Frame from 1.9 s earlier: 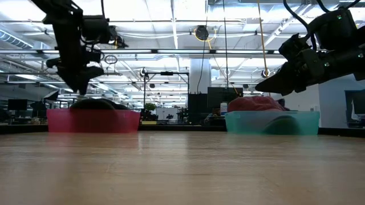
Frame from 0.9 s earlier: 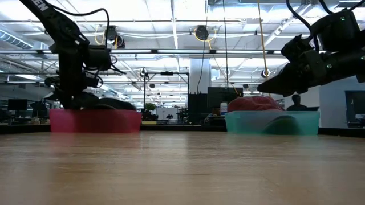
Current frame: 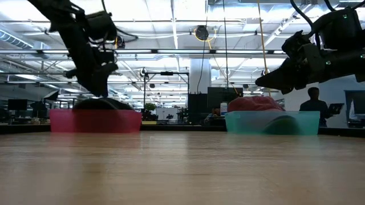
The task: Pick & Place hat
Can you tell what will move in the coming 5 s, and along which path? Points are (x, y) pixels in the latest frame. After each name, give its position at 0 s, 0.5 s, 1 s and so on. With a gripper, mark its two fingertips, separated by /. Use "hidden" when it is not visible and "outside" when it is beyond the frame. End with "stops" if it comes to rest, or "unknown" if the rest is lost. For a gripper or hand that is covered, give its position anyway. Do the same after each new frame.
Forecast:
robot's left gripper: (102, 96)/(108, 96) (95, 110)/(100, 114) (95, 110)/(100, 113) (95, 89)/(101, 91) (78, 111)/(84, 115) (78, 110)/(84, 114) (108, 79)/(114, 78) (138, 92)/(143, 91) (136, 109)/(143, 111) (132, 109)/(139, 112) (152, 69)/(158, 67)

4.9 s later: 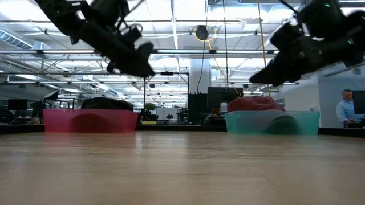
red cap: hidden hidden hidden hidden hidden hidden hidden (364, 126) (321, 95) (270, 73) (268, 91)
robot's left gripper: (147, 80)/(154, 79) (158, 51)/(161, 46) (160, 47)/(163, 42) (158, 53)/(161, 48) (160, 47)/(163, 42) (159, 50)/(162, 46) stops
robot's right gripper: (250, 80)/(250, 80) (301, 42)/(289, 54) outside outside outside outside outside outside (352, 87)/(351, 87) (280, 66)/(280, 66) (269, 78)/(269, 78)

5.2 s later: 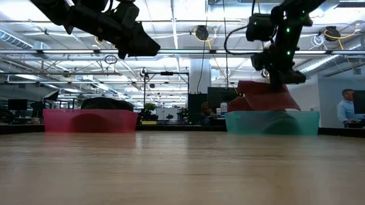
red cap: (267, 98) (264, 103) (263, 103) (262, 103) (262, 104) (261, 106) (262, 106) (262, 104) (262, 104) (262, 104) (257, 106)
robot's right gripper: (274, 89)/(274, 88) (269, 93)/(268, 90) (266, 94)/(265, 90) (262, 72)/(265, 70) (278, 88)/(282, 87) (268, 109)/(271, 109) (261, 114)/(263, 114) (271, 81)/(273, 81) (295, 95)/(296, 95) (291, 100)/(292, 100) (282, 109)/(282, 109)

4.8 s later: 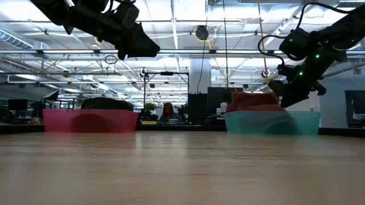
red cap: (259, 105) (254, 106) (253, 106) (253, 105) (253, 105) (251, 108) (251, 110) (251, 110) (251, 109) (251, 107) (251, 106)
robot's right gripper: (283, 104)/(284, 104) (279, 107)/(279, 107) (285, 115)/(285, 115) (279, 94)/(279, 94) (268, 97)/(268, 97) (264, 105)/(264, 105) (266, 118)/(266, 118) (274, 125)/(274, 125) (266, 117)/(266, 117) (265, 102)/(265, 102) (261, 94)/(261, 94)

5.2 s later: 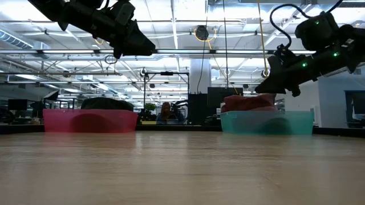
robot's left gripper: (153, 52)/(156, 48) (157, 46)/(158, 40) (154, 26)/(152, 17) (125, 27)/(121, 17) (102, 41)/(95, 31) (95, 42)/(86, 31) (89, 48)/(81, 38) (91, 52)/(84, 43) (92, 53)/(85, 45) (90, 53)/(83, 44) (87, 49)/(79, 41)
robot's right gripper: (257, 91)/(257, 91) (252, 85)/(252, 85) (252, 63)/(252, 63) (268, 56)/(268, 56) (275, 64)/(275, 64) (277, 66)/(277, 66) (284, 64)/(284, 64) (286, 52)/(286, 52) (287, 56)/(287, 56) (291, 52)/(291, 52) (291, 55)/(291, 55)

